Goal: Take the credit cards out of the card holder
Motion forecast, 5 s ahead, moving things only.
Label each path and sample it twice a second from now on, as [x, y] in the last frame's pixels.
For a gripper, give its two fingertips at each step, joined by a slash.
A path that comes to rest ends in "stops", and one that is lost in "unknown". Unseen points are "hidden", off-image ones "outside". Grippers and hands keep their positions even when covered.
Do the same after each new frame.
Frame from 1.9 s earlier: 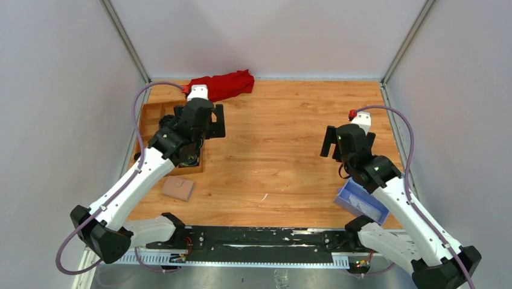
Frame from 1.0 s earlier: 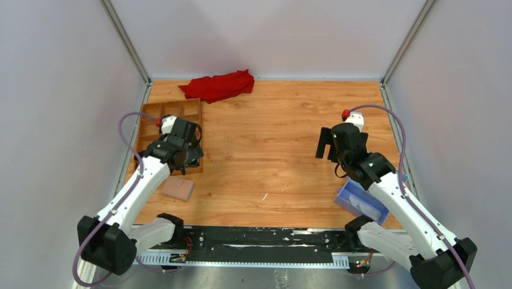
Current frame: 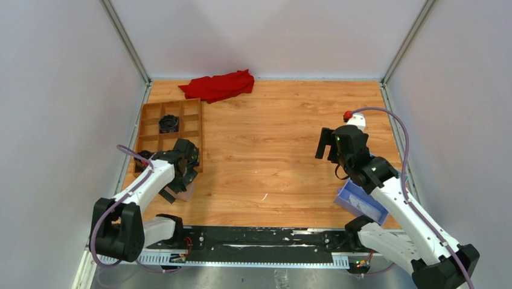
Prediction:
brown leather card holder: [178, 188] [178, 188] [180, 187] [206, 182] [223, 180] [235, 179] [247, 177] [258, 176] stops
robot's left gripper: [173, 199]/[188, 181] [179, 198]/[193, 180] [182, 194]/[192, 180] [202, 193]/[216, 181] [250, 173]/[270, 171] [239, 162]/[261, 160] [233, 170]/[253, 165] [236, 173]/[254, 167] stops
robot's right gripper: [321, 146]/[346, 150] [320, 148]/[345, 151] [319, 148]/[344, 152] [319, 149]/[344, 152] [326, 149]/[352, 154] [310, 154]/[332, 153] [273, 169]/[291, 162] [263, 172]/[281, 164] [261, 172]/[278, 166] stops

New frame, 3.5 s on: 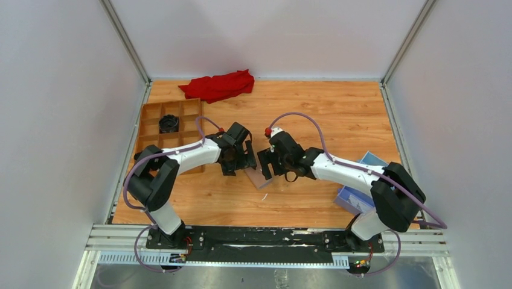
robot's right gripper: [263, 172]/[281, 165] [261, 173]/[278, 166] [259, 172]/[276, 166] [259, 170]/[276, 164] [266, 162]/[284, 160] [267, 160]/[280, 157] [264, 164]/[275, 160] [264, 163]/[274, 159] [267, 160]/[269, 159] [263, 159]/[272, 156] [259, 156]/[266, 154]

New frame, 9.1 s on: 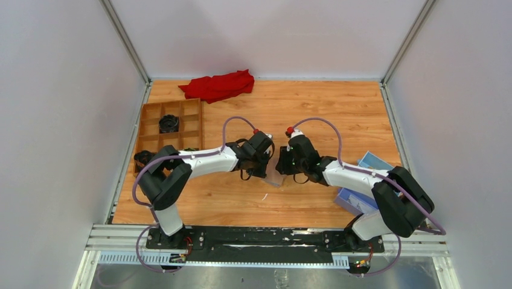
robot's left gripper: [265, 175]/[265, 175] [266, 175]/[266, 175] [267, 174]/[267, 174] [267, 172]/[267, 172] [266, 173]/[270, 174] [272, 172]/[278, 173] [271, 172]/[276, 172] [273, 172]/[276, 172] [277, 172]/[280, 172] [277, 172]/[281, 172] [264, 168]/[270, 169]
robot's right gripper: [277, 167]/[281, 166] [276, 167]/[280, 166] [282, 166]/[282, 166] [288, 171]/[288, 171] [286, 174]/[290, 173] [281, 178]/[288, 175] [283, 173]/[285, 172] [286, 174]/[286, 174] [291, 177]/[291, 177] [294, 178]/[294, 178] [299, 188]/[305, 187]

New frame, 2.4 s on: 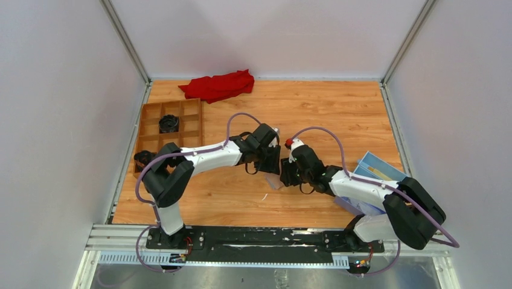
robot's left gripper: [272, 171]/[279, 172] [271, 172]/[276, 172] [272, 172]/[276, 172] [276, 172]/[280, 172] [277, 172]/[281, 172] [267, 170]/[273, 170] [260, 151]/[266, 151] [251, 146]/[258, 146] [256, 149]/[266, 149] [264, 160]/[277, 166] [271, 168]/[283, 180]
robot's right gripper: [281, 178]/[288, 175] [283, 174]/[286, 172] [286, 173]/[286, 173] [290, 177]/[290, 177] [294, 178]/[294, 178] [298, 187]/[304, 186] [287, 178]/[293, 177] [276, 176]/[281, 176] [287, 190]/[289, 190] [291, 190]/[293, 190] [310, 181]/[316, 181]

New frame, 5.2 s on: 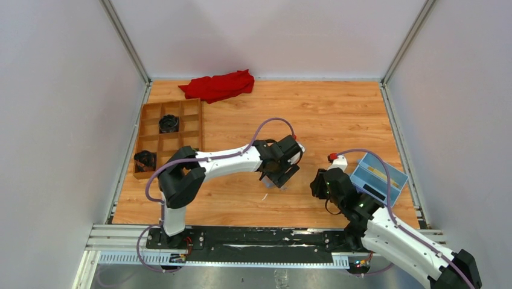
brown leather card holder: [275, 174] [273, 171] [270, 168] [266, 166] [265, 166] [265, 166] [262, 162] [265, 166] [270, 173] [277, 181] [279, 181]
robot's left gripper: [269, 170]/[280, 182] [266, 167]/[270, 171] [266, 164]/[266, 164] [264, 166]/[264, 166] [265, 167]/[265, 167] [265, 167]/[265, 167] [259, 162]/[260, 162] [239, 153]/[249, 155] [240, 154]/[251, 156] [246, 157]/[257, 158] [261, 167]/[270, 168]
robot's right gripper: [312, 183]/[318, 184] [308, 185]/[313, 185] [284, 186]/[296, 187] [274, 179]/[286, 183] [275, 179]/[278, 181] [276, 176]/[278, 176] [276, 168]/[277, 168] [273, 165]/[273, 165] [279, 173]/[279, 173] [297, 194]/[297, 194] [303, 189]/[304, 189]

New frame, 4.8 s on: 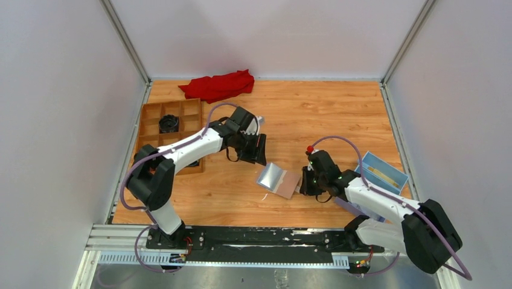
robot's left gripper: [256, 162]/[266, 164] [266, 171]/[276, 172] [269, 174]/[278, 175] [264, 169]/[275, 171] [271, 174]/[281, 175] [263, 170]/[274, 172] [272, 173]/[282, 174] [262, 170]/[273, 172] [271, 173]/[281, 175] [283, 179]/[292, 181] [290, 184]/[299, 186]
robot's right gripper: [301, 190]/[303, 190] [303, 190]/[306, 190] [303, 191]/[306, 191] [303, 191]/[306, 191] [303, 191]/[306, 191] [303, 192]/[307, 192] [303, 192]/[307, 192] [303, 192]/[307, 192] [303, 192]/[306, 192] [304, 189]/[311, 189] [312, 174]/[322, 175]

